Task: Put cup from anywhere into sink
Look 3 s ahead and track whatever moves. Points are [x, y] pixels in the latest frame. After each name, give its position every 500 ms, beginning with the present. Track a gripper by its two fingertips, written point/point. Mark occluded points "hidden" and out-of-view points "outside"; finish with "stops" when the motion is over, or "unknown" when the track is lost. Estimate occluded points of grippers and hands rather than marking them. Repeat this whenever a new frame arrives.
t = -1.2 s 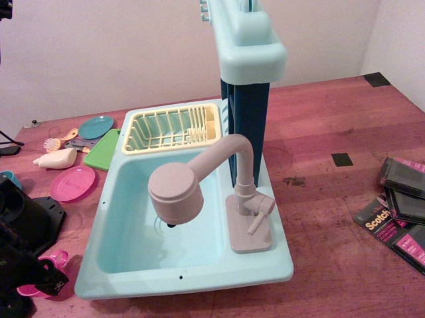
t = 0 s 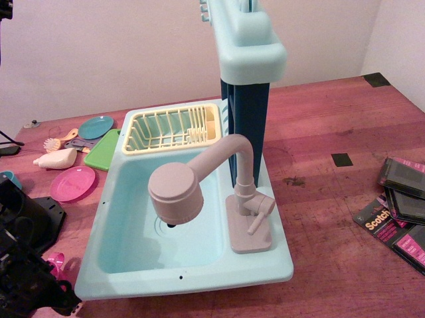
pink plastic cup: [43, 281] [33, 262] [23, 243] [23, 221] [64, 190] [113, 190] [129, 200]
black robot gripper: [50, 272]/[48, 295] [38, 252]/[36, 277] [26, 231]/[23, 259] [26, 209]/[23, 238] [70, 176]/[71, 203] [120, 175]/[120, 204] [136, 186]/[135, 215]

